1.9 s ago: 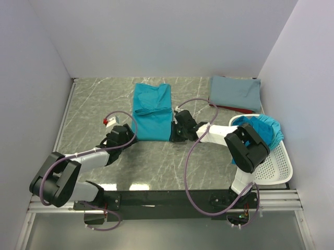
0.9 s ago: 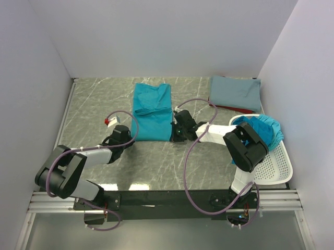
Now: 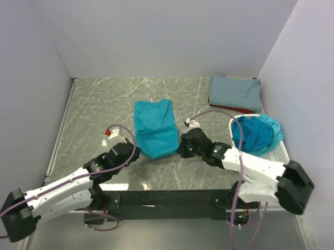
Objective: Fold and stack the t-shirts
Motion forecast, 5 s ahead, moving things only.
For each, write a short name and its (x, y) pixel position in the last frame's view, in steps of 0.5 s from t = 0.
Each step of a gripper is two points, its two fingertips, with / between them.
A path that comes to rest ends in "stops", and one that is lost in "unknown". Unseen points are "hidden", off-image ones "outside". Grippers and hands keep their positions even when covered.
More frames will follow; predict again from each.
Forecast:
teal t-shirt: (156, 129) (165, 142) (168, 142) (169, 141) (169, 137) (169, 134) (167, 132) stops
robot's left gripper: (140, 149)/(140, 149) (155, 159)/(155, 159) (158, 149)/(158, 149) (153, 139)/(153, 139) (149, 131)/(149, 131) (144, 128)/(144, 128) (140, 126)/(140, 126) (134, 123)/(143, 118) (136, 131)/(146, 126) (141, 135)/(150, 131) (146, 134)/(149, 133)
robot's right gripper: (178, 150)/(178, 150) (194, 152)/(194, 152) (198, 145)/(198, 145) (194, 132)/(194, 132) (190, 121)/(190, 121) (184, 112)/(184, 112) (177, 106)/(177, 106) (172, 105)/(182, 105) (181, 114)/(191, 114) (180, 121)/(189, 122) (180, 123)/(189, 125)

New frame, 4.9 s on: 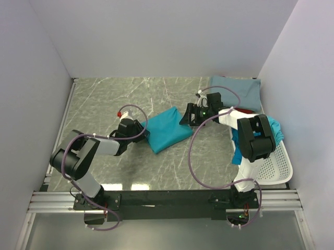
teal t-shirt: (166, 130) (166, 130) (166, 130) (166, 130) (175, 114) (197, 98) (214, 89) (223, 85) (229, 81) (233, 86) (234, 89)
robot's left gripper: (146, 134)/(149, 132) (147, 134)/(147, 134) (147, 134)/(147, 134) (147, 135)/(148, 134) (139, 136)/(150, 130) (135, 132)/(146, 126) (137, 130)/(148, 124) (137, 131)/(148, 124) (136, 131)/(147, 125) (135, 133)/(147, 127) (134, 127)/(146, 122)
robot's right gripper: (180, 123)/(189, 124) (179, 126)/(188, 128) (174, 126)/(182, 128) (176, 130)/(176, 130) (186, 110)/(186, 110) (204, 88)/(204, 88) (221, 82)/(221, 82) (230, 76)/(230, 76) (238, 74)/(238, 74) (236, 75)/(252, 76) (220, 95)/(236, 98)

